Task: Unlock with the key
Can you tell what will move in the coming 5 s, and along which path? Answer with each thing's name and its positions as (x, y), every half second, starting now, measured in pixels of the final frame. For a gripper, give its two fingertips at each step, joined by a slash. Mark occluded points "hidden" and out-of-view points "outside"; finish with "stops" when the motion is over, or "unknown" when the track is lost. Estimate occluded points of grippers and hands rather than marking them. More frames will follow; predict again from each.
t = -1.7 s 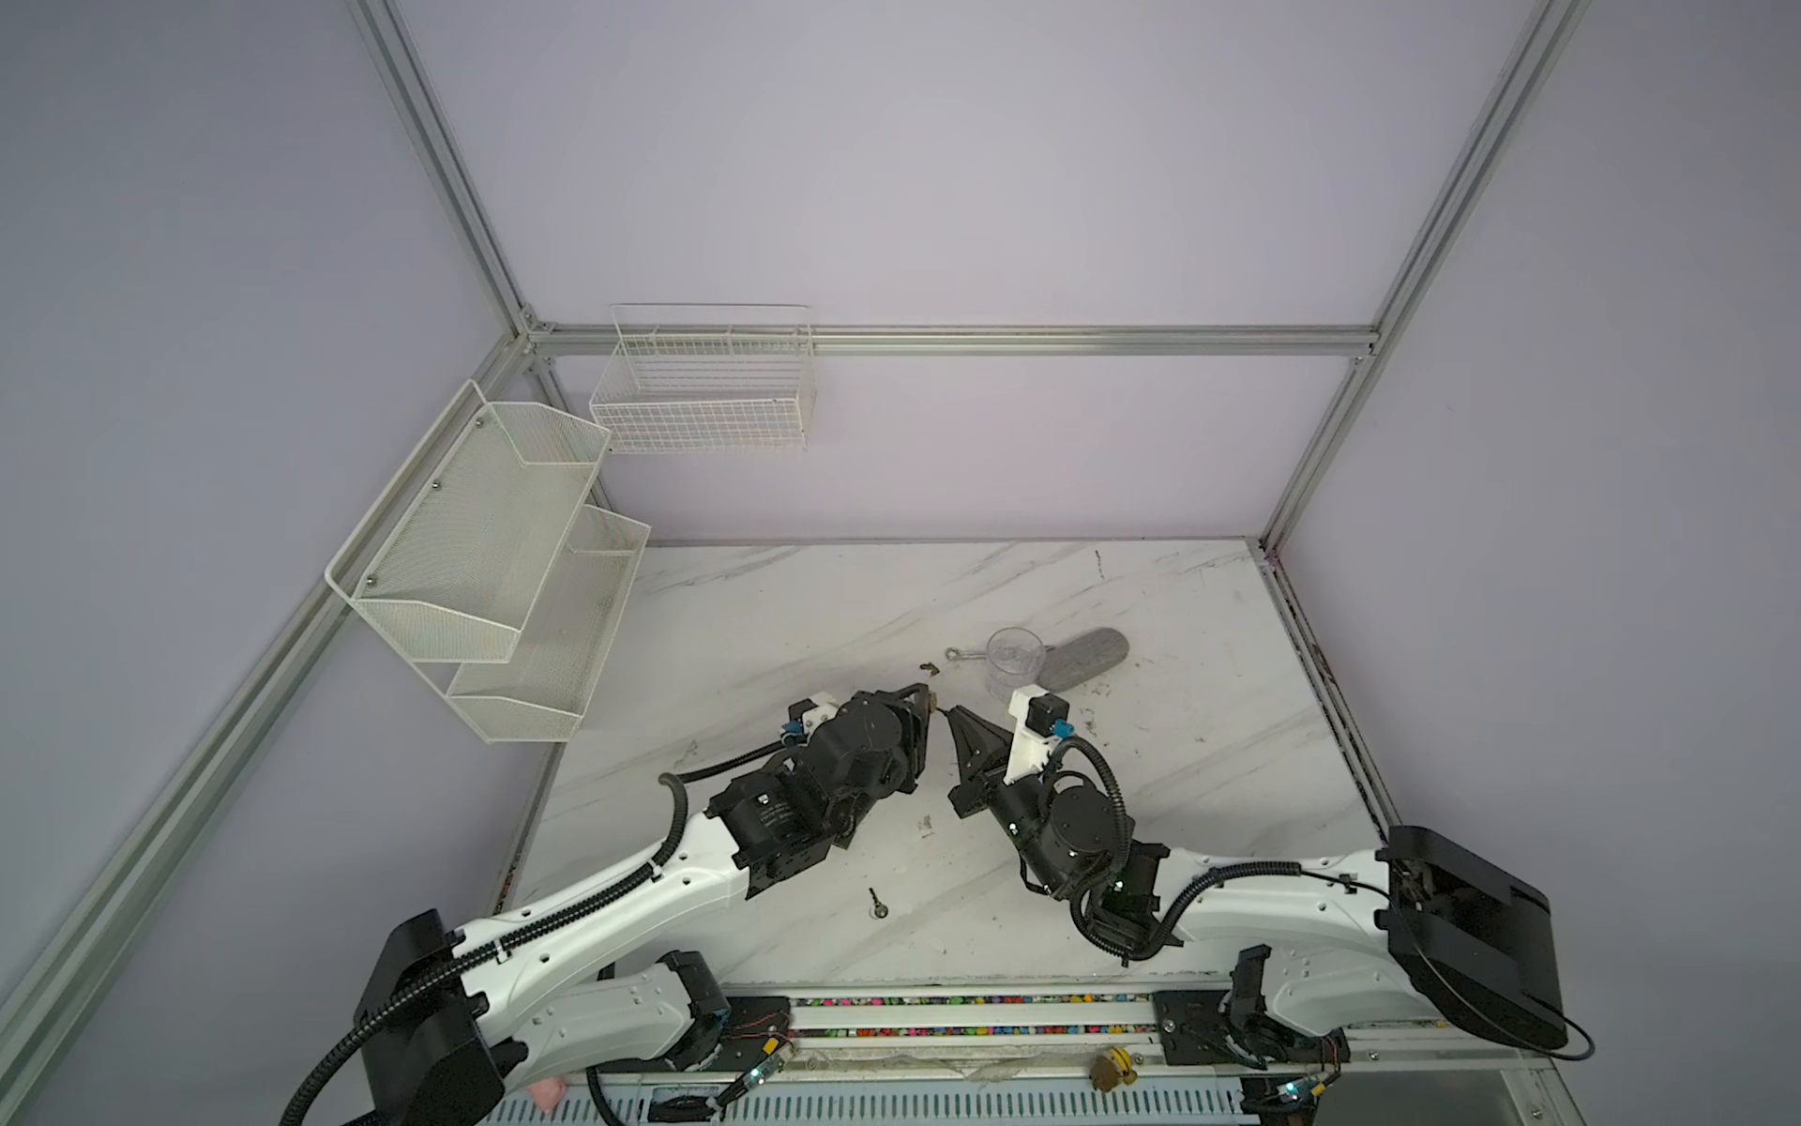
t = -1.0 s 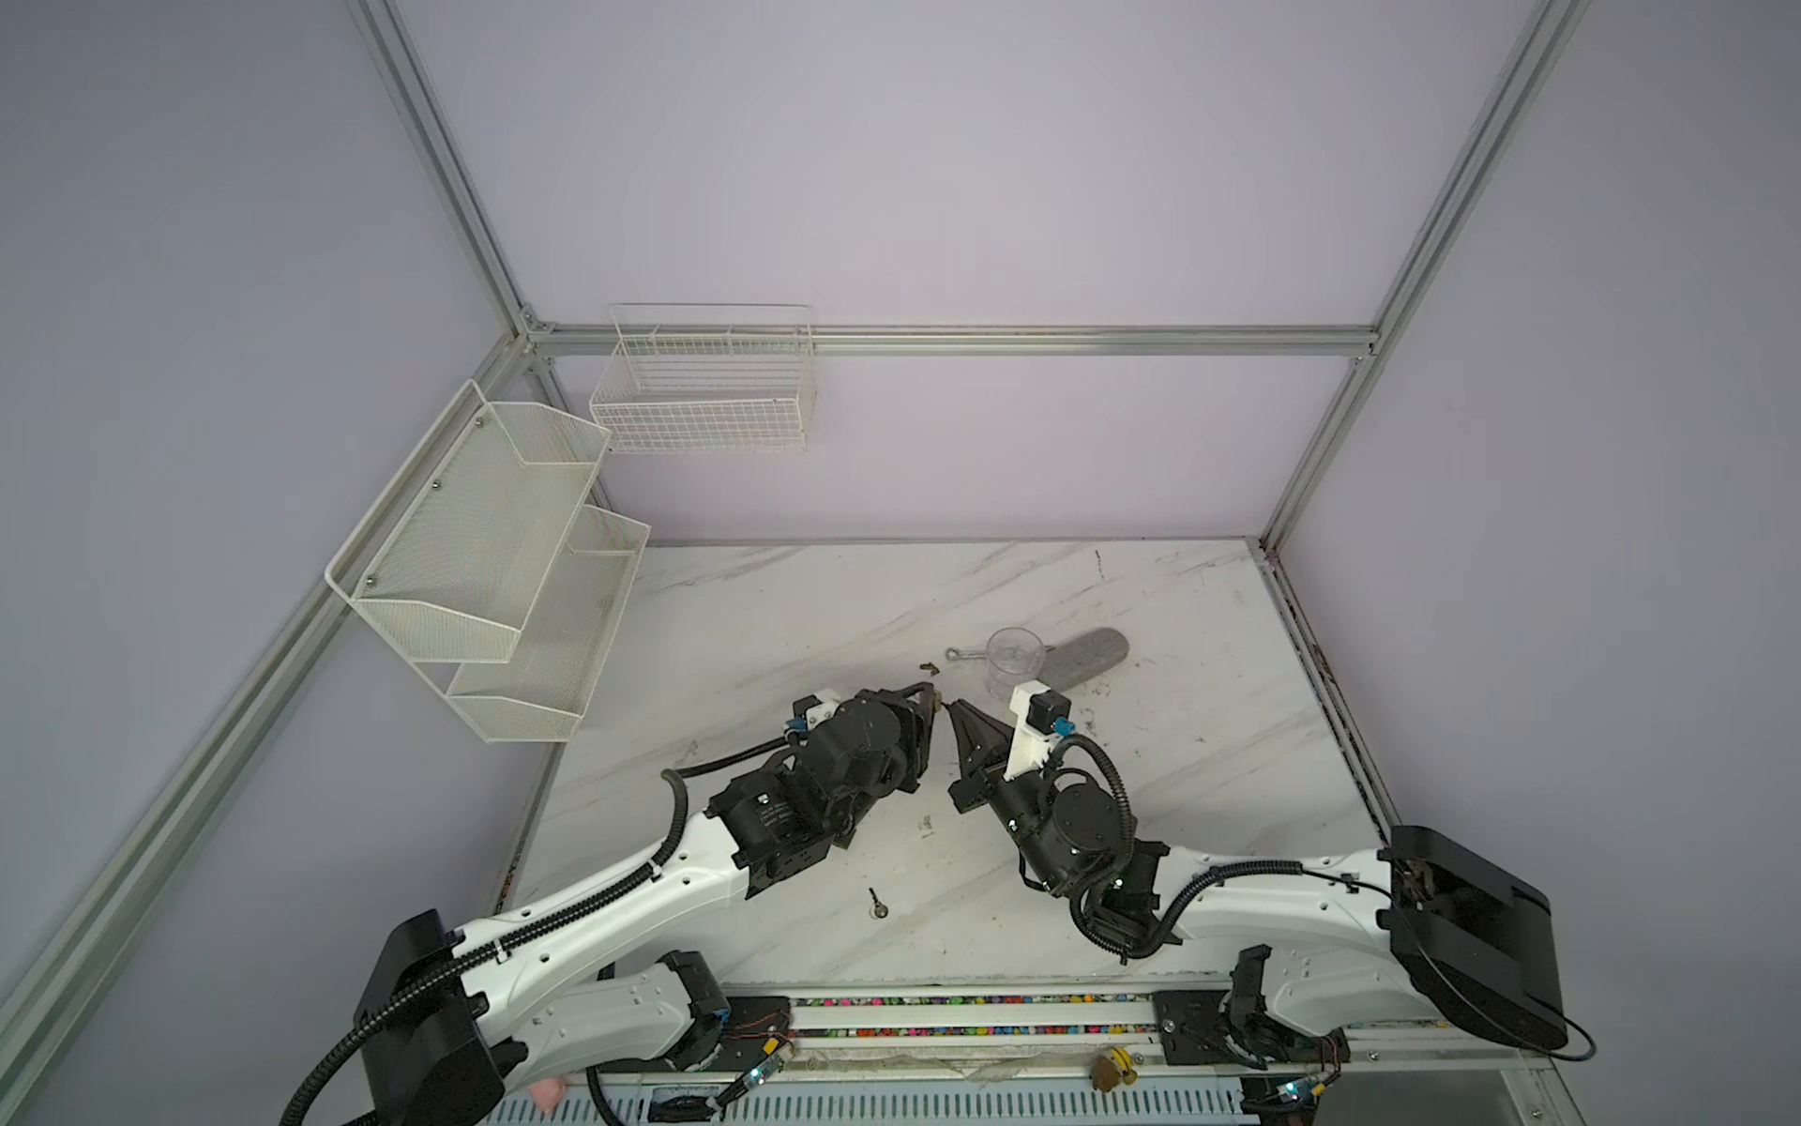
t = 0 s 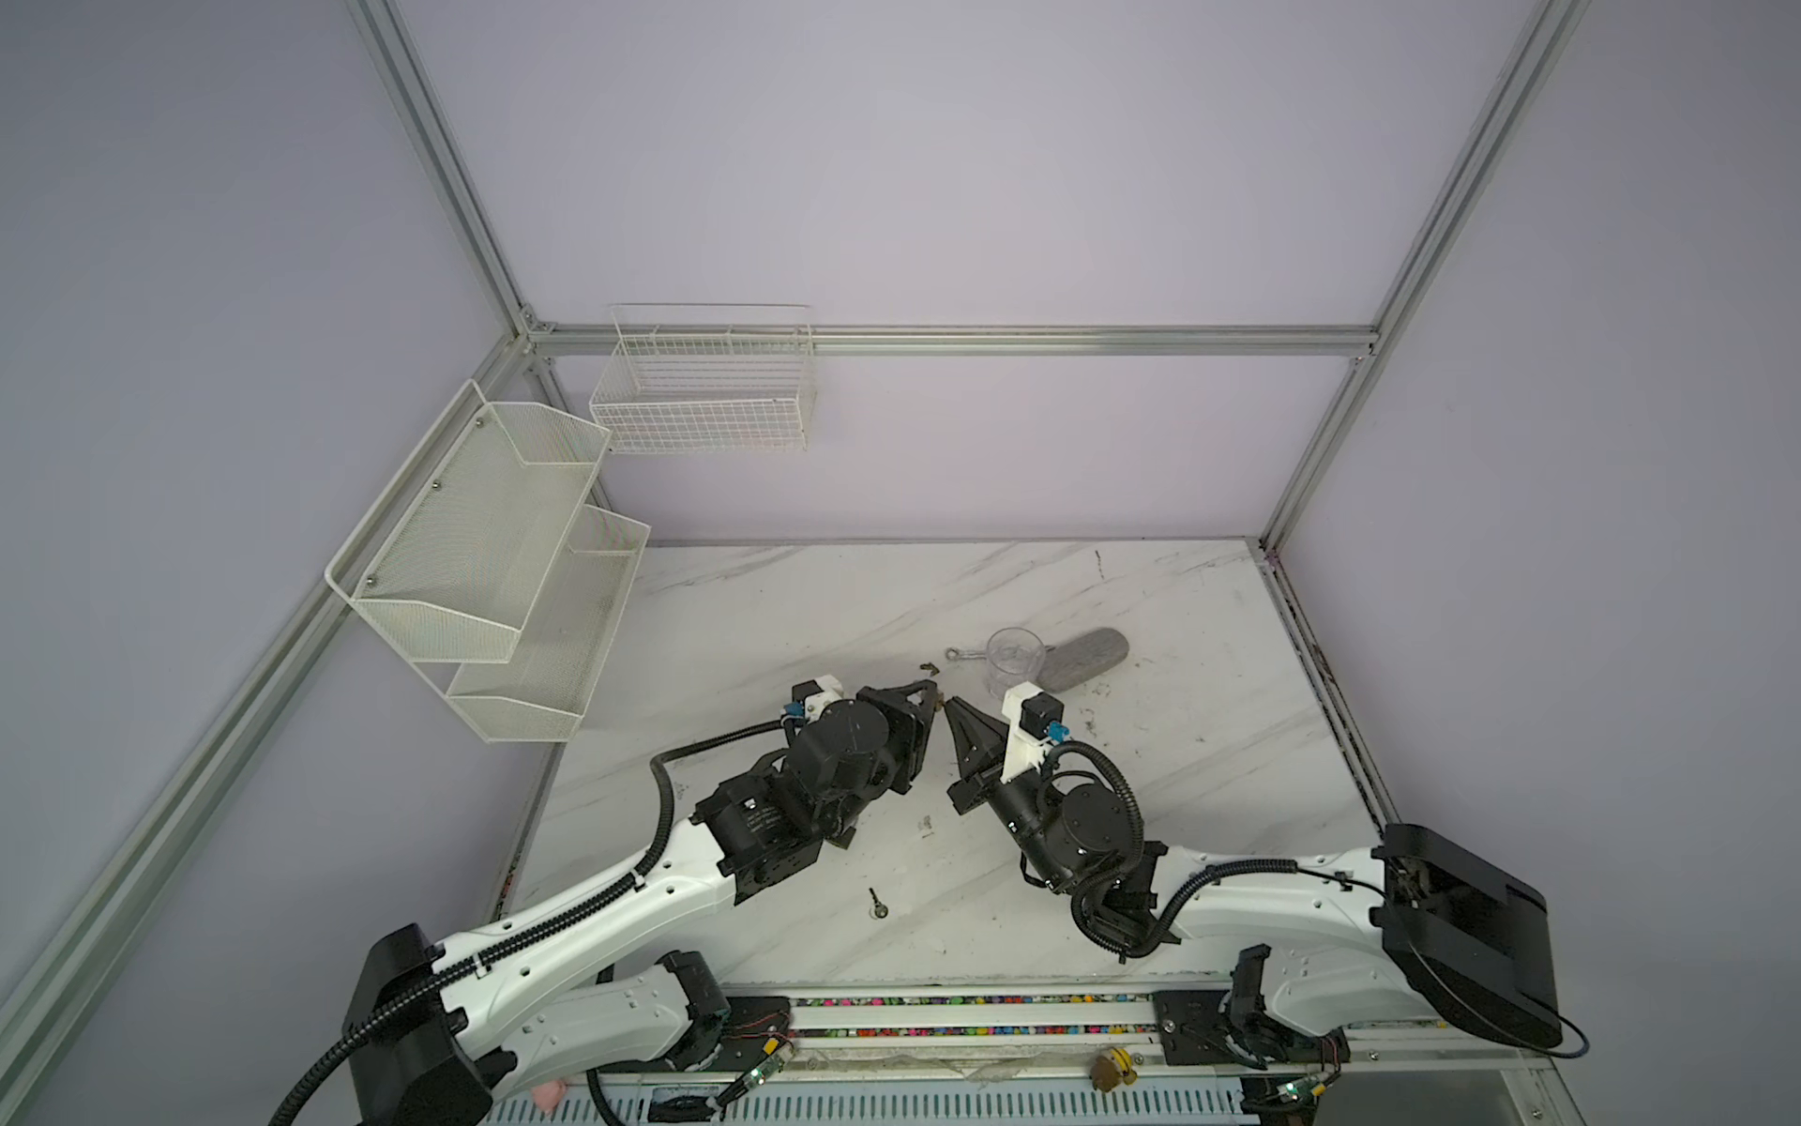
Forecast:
brass padlock: (931, 692) (929, 684) (929, 695) (926, 698) (926, 698) (926, 698) (923, 696) (917, 689) (913, 687) (895, 694) (929, 710)
small brass key: (943, 704) (940, 692) (942, 707) (940, 710) (935, 707) (934, 707) (934, 704) (928, 699) (925, 700) (913, 726) hidden
robot's left gripper: (935, 704)/(937, 689) (932, 698)/(935, 683) (932, 707)/(936, 693) (923, 706)/(927, 692) (922, 705)/(926, 691) (922, 706)/(926, 693) (923, 706)/(928, 692) (918, 699)/(922, 686) (914, 697)/(919, 683) (897, 707)/(907, 697) (916, 723)/(932, 727)
robot's right gripper: (944, 708)/(947, 706) (939, 698)/(942, 697) (951, 701)/(967, 693) (943, 706)/(959, 702) (936, 708)/(946, 705) (940, 712)/(944, 711) (936, 711)/(939, 710) (929, 706)/(930, 707) (928, 704)/(930, 705) (954, 710)/(967, 713) (1005, 724)/(1031, 723)

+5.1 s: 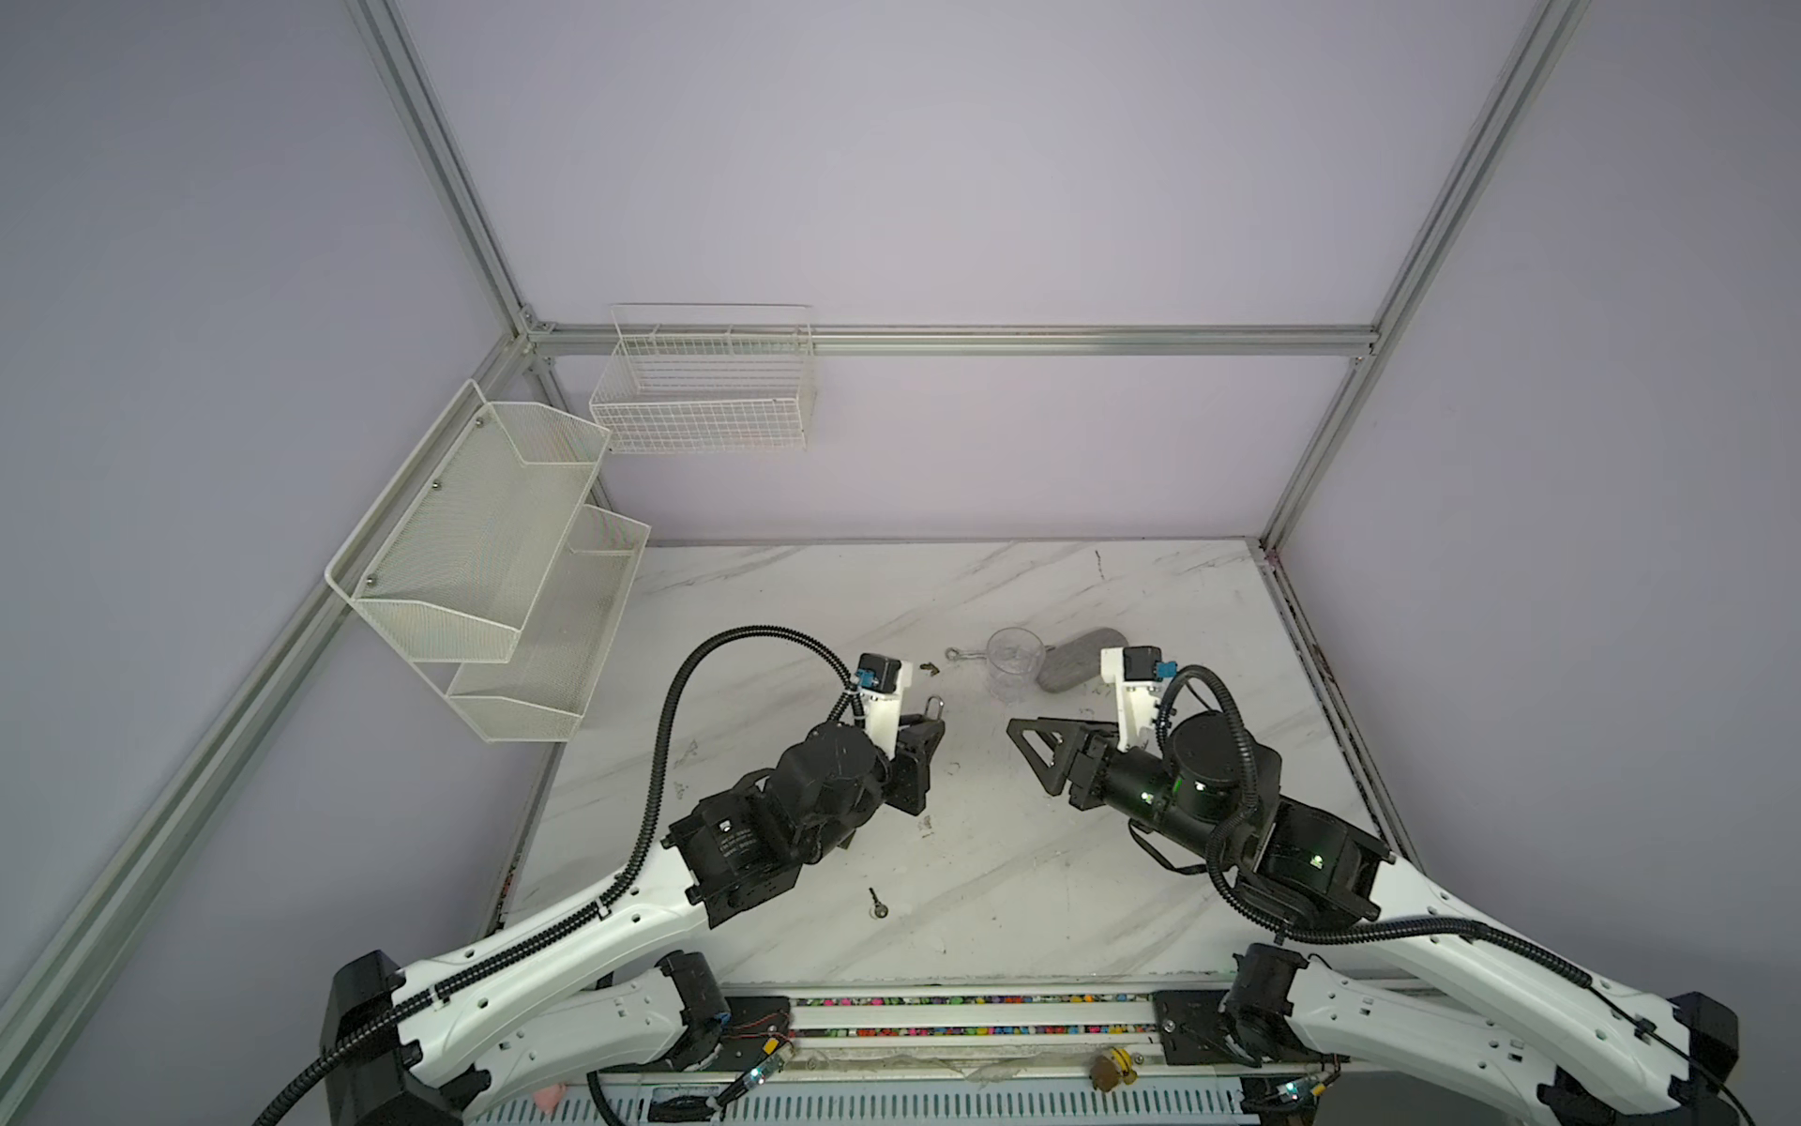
brass padlock: (934, 712) (968, 740) (974, 746) (976, 748) (977, 750) (979, 751) (979, 747) (974, 741) (935, 755) hidden hidden
robot's left gripper: (926, 721)/(942, 727) (961, 741)/(973, 754) (973, 742)/(985, 756) (975, 745)/(987, 758) (976, 745)/(987, 759) (975, 747)/(986, 760) (975, 742)/(987, 755) (967, 737)/(980, 749) (916, 760)/(931, 764) (887, 749)/(901, 748) (888, 757)/(902, 755)
robot's right gripper: (1010, 726)/(1037, 724) (1000, 735)/(1037, 727) (974, 727)/(1017, 718) (969, 723)/(1018, 713) (981, 711)/(1032, 702) (993, 716)/(1043, 706) (1002, 730)/(1052, 718) (1020, 721)/(1075, 711) (1037, 663)/(1106, 662) (1023, 596)/(1082, 603) (1008, 585)/(1062, 594)

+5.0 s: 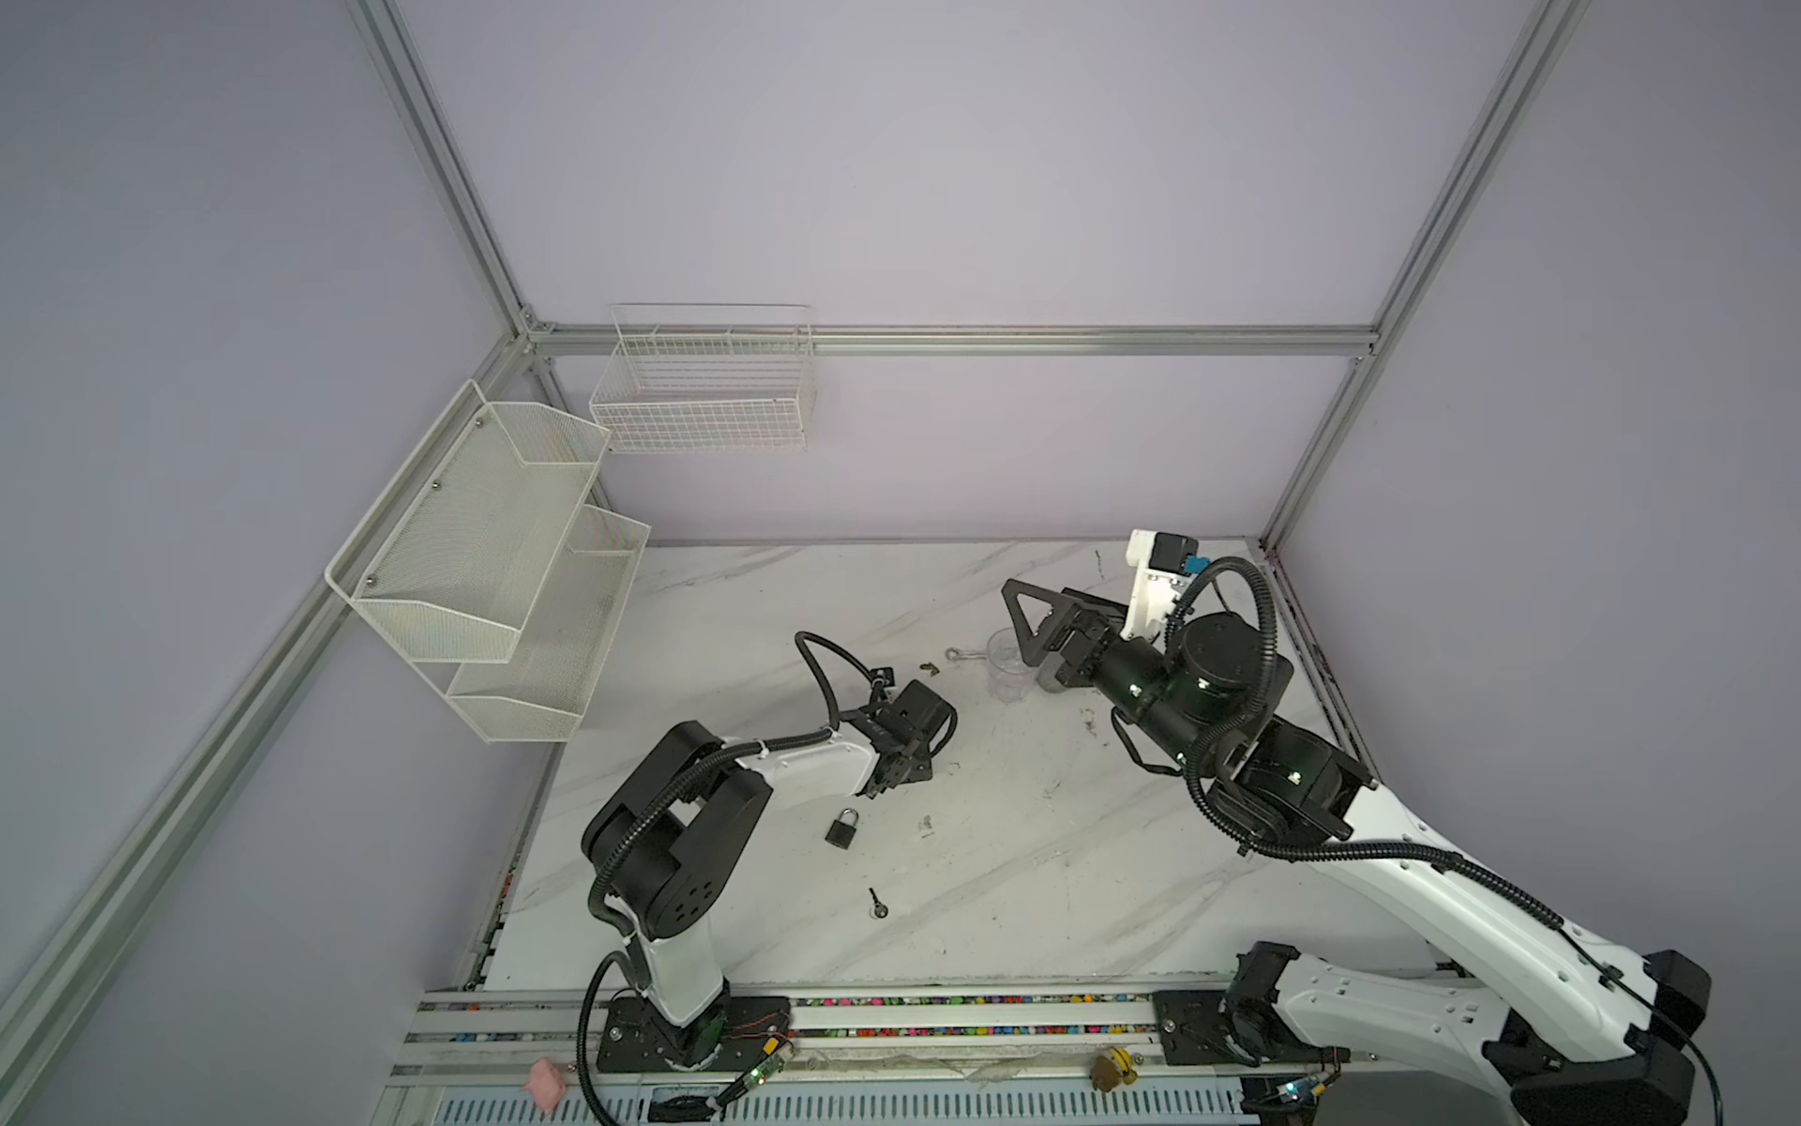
robot's left gripper: (888, 757)/(902, 755) (882, 758)/(910, 753) (854, 720)/(912, 703) (789, 748)/(859, 725) (759, 790)/(827, 760) (741, 806)/(807, 770) (737, 809)/(804, 772) (740, 808)/(806, 771) (734, 808)/(799, 769) stops
robot's right gripper: (1008, 585)/(1062, 594) (1011, 588)/(1059, 594) (962, 628)/(1015, 628) (902, 791)/(955, 774) (878, 903)/(929, 879) (849, 920)/(906, 891) (859, 921)/(919, 891) (909, 917)/(968, 888) (865, 909)/(923, 880) (867, 903)/(925, 875) (909, 902)/(961, 877)

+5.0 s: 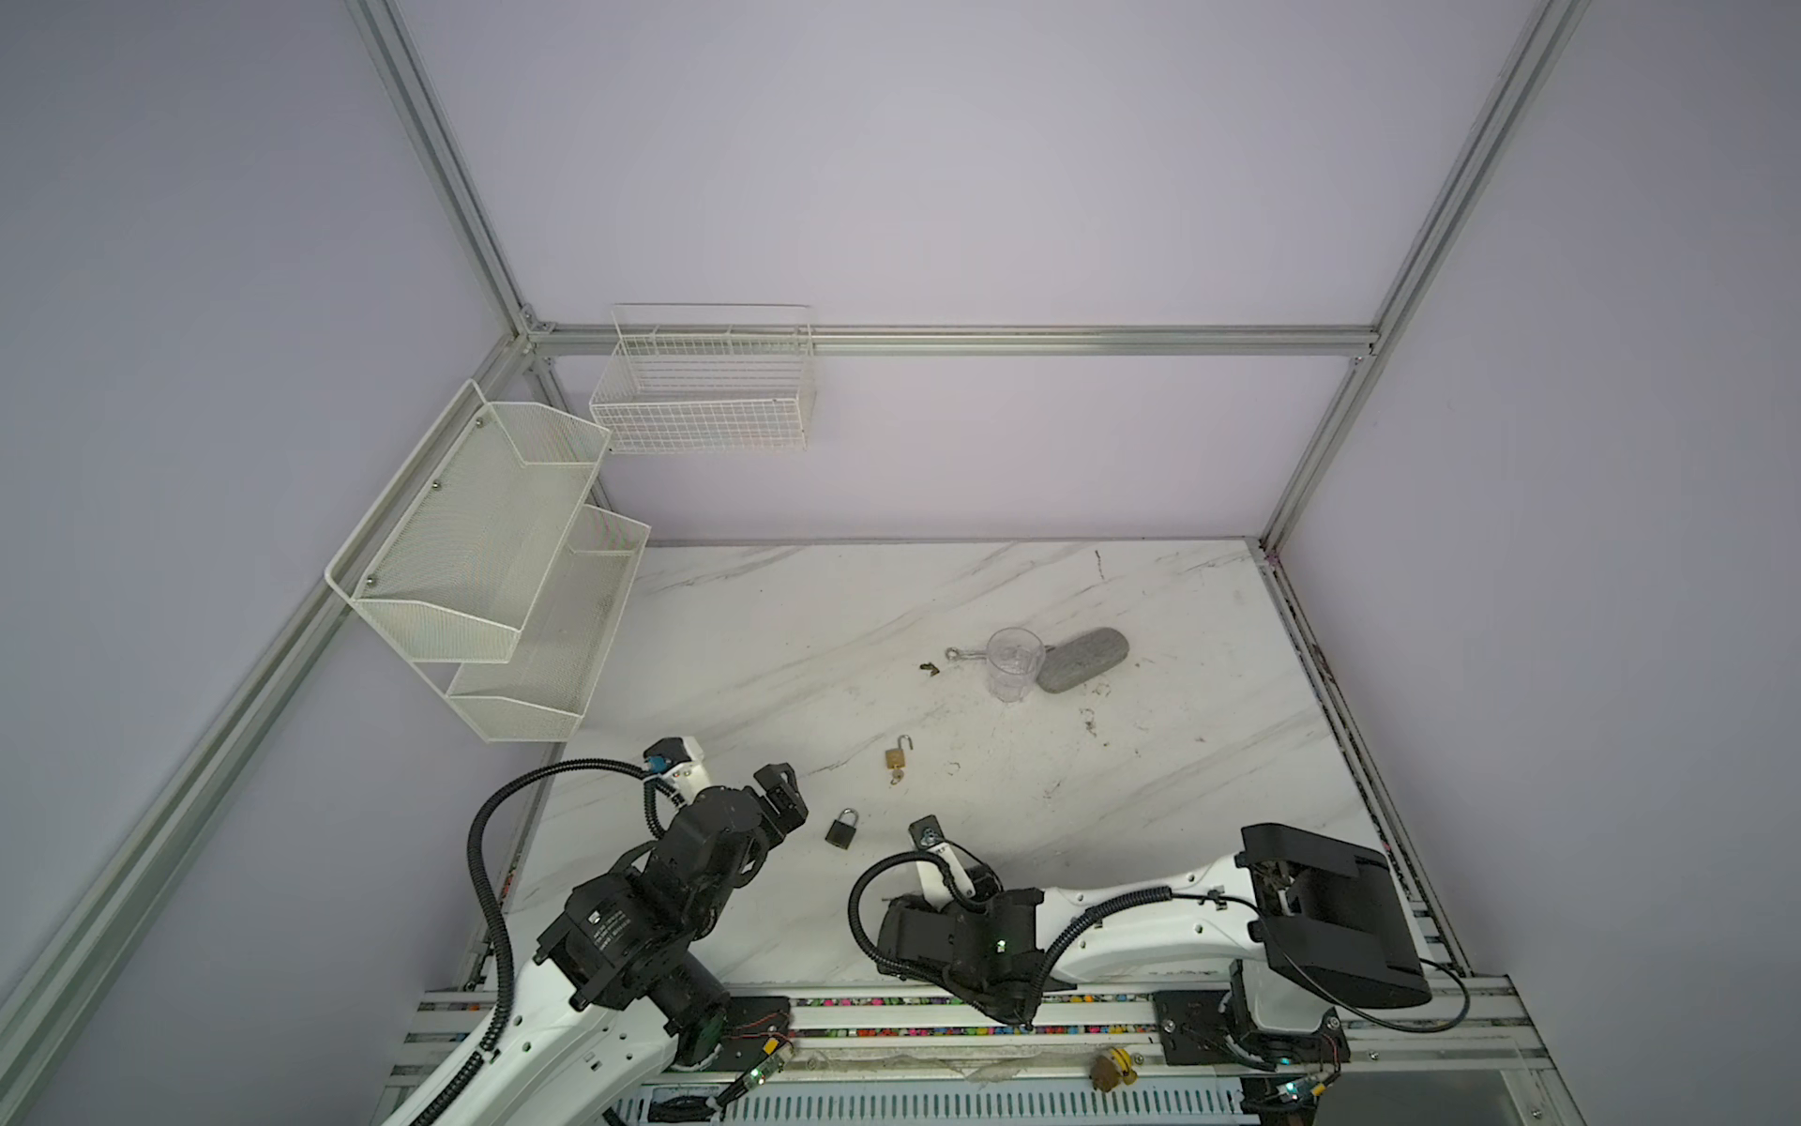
robot's left gripper: (726, 811)/(791, 770) (728, 811)/(793, 770) (740, 806)/(805, 768) (743, 805)/(809, 766) (745, 804)/(810, 765) (757, 799)/(818, 760) (806, 774)/(848, 730) (858, 761)/(884, 709) (873, 749)/(886, 693) (867, 733)/(871, 690) (863, 722)/(865, 697)
robot's right gripper: (909, 902)/(961, 877) (888, 905)/(928, 884) (901, 901)/(924, 890) (898, 898)/(914, 890) (904, 899)/(910, 896) (904, 896)/(907, 895) (904, 829)/(907, 828) (883, 770)/(886, 769) (852, 752)/(854, 751) (863, 756)/(865, 755) (870, 751)/(872, 750)

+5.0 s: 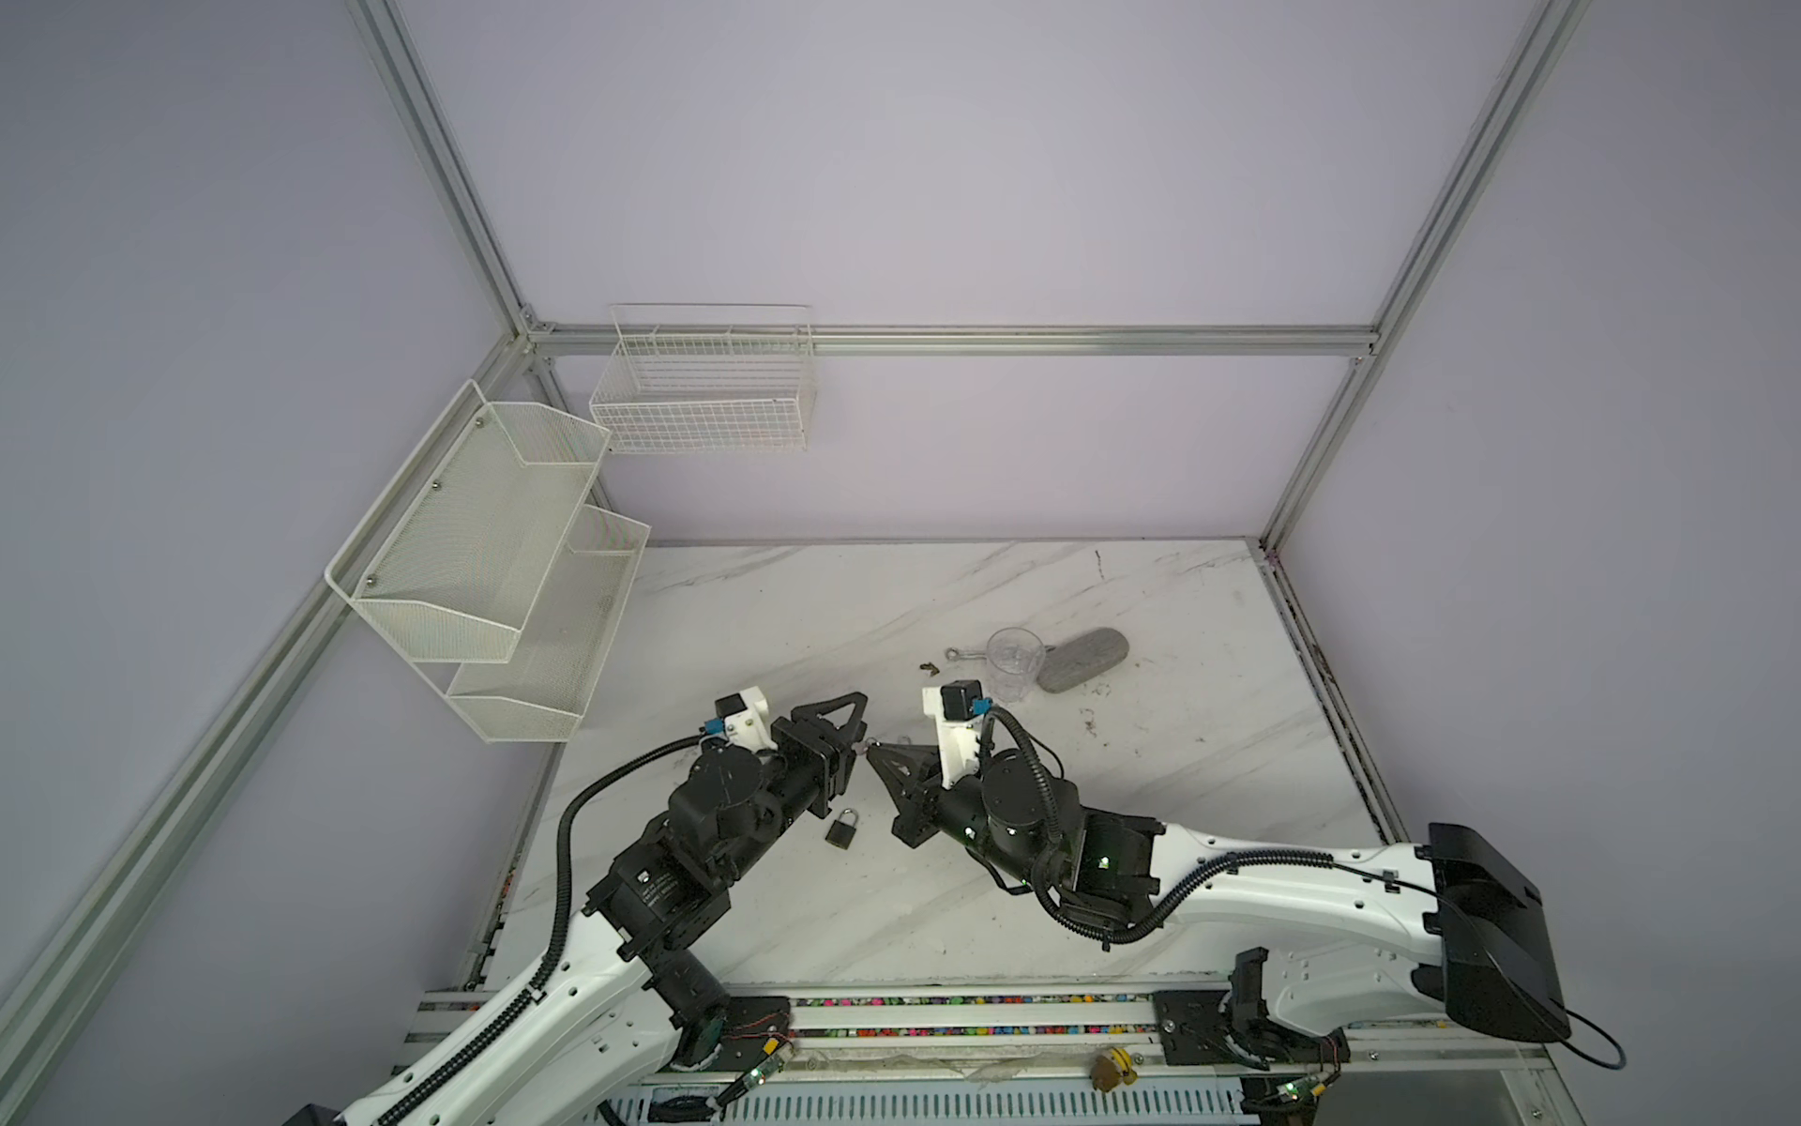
black-headed key: (861, 746) (864, 738) (867, 743) (872, 743) (884, 737) (889, 733) (892, 728) (895, 723) (895, 723) (893, 723) (909, 722)
robot's left gripper: (863, 722)/(865, 697) (862, 718)/(862, 708) (863, 714)/(863, 712) (868, 708)/(869, 707) (891, 697)/(892, 697) (893, 693)/(894, 693) stops
robot's right gripper: (870, 751)/(872, 750) (877, 745)/(879, 744) (876, 750)/(890, 744) (890, 741)/(914, 727) (896, 739)/(911, 734) (893, 741)/(903, 739) (897, 742)/(902, 740) stops

